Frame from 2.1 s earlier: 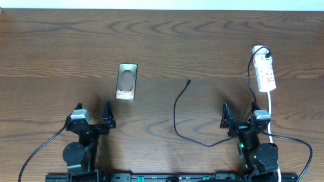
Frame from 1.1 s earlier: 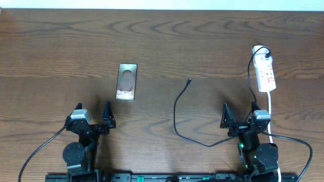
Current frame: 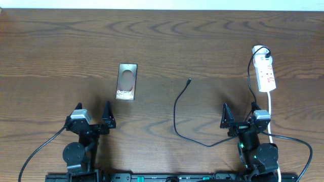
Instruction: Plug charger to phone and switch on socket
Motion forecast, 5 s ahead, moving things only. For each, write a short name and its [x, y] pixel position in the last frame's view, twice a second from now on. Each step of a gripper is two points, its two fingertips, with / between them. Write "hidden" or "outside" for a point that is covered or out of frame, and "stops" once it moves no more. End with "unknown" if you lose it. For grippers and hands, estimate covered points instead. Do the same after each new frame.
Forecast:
robot's left gripper: [83, 104]/[108, 103] [83, 104]/[108, 103] [83, 104]/[108, 103] [83, 104]/[108, 103] [83, 104]/[108, 103] [83, 104]/[108, 103] [82, 104]/[108, 103] [83, 102]/[109, 101] [78, 80]/[106, 75] [83, 68]/[109, 61] [99, 68]/[100, 68]

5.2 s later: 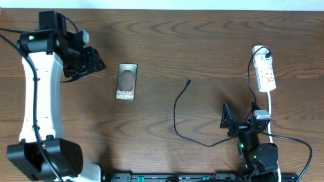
robot's left gripper: [92, 71]/[105, 66] [100, 77]/[118, 74] [104, 80]/[123, 78] [102, 77]/[125, 74] [107, 77]/[121, 75] [103, 77]/[126, 75] [111, 82]/[132, 81] [116, 86]/[137, 85] stops

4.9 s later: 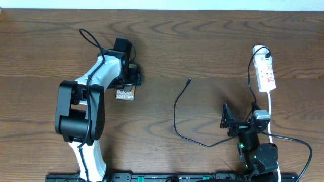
Galaxy smartphone: [127, 82] [126, 83] [119, 80] [125, 82] [137, 90] stops
robot's left gripper: [116, 86]/[137, 84] [118, 86]/[134, 85] [111, 82]/[128, 77] [118, 82]/[134, 77] [127, 80]/[141, 75] [111, 83]/[133, 76] [109, 84]/[131, 76] [118, 87]/[141, 79] [125, 92]/[146, 87] [126, 90]/[145, 89] [127, 89]/[144, 89]
robot's right gripper: [225, 105]/[250, 103] [225, 105]/[250, 103] [227, 104]/[253, 103] [216, 108]/[240, 101] [207, 79]/[232, 72] [200, 80]/[223, 76] [201, 80]/[224, 75] stops

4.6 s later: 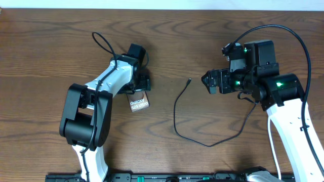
Galaxy smartphone: [136, 92] [136, 91] [135, 91] [135, 90] [133, 87] [132, 89] [130, 94] [129, 96] stops
robot's left gripper: [126, 91]/[145, 89] [125, 89]/[146, 89] [125, 88]/[145, 86] [127, 90]/[143, 88] [125, 88]/[140, 83] [122, 89]/[137, 83] [122, 92]/[138, 88] [119, 97]/[139, 93] [118, 100]/[137, 96] [123, 100]/[139, 98] [121, 99]/[137, 95]

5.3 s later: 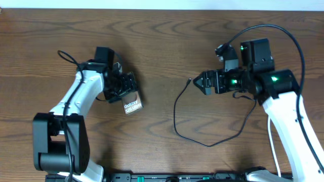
Galaxy smartphone: [128, 94] [139, 89] [140, 89] [142, 89] [143, 83] [144, 70] [147, 59] [144, 56] [141, 54] [139, 51] [138, 47]
robot's left gripper: [124, 97]/[138, 89] [133, 94]/[145, 85] [134, 93]/[146, 86] [137, 93]/[149, 85] [137, 92]/[150, 83] [138, 70]/[145, 64] [139, 60]/[140, 59] [136, 56]/[140, 54] [136, 45]/[138, 45] [137, 46]/[138, 45] [136, 42]/[137, 42]
robot's right gripper: [193, 82]/[214, 78] [155, 98]/[168, 94] [144, 96]/[154, 92] [141, 99]/[146, 98] [146, 94]/[146, 94] [155, 78]/[155, 78] [163, 63]/[163, 63] [155, 63]/[155, 63] [150, 64]/[150, 64] [148, 54]/[148, 54] [145, 53]/[145, 53]

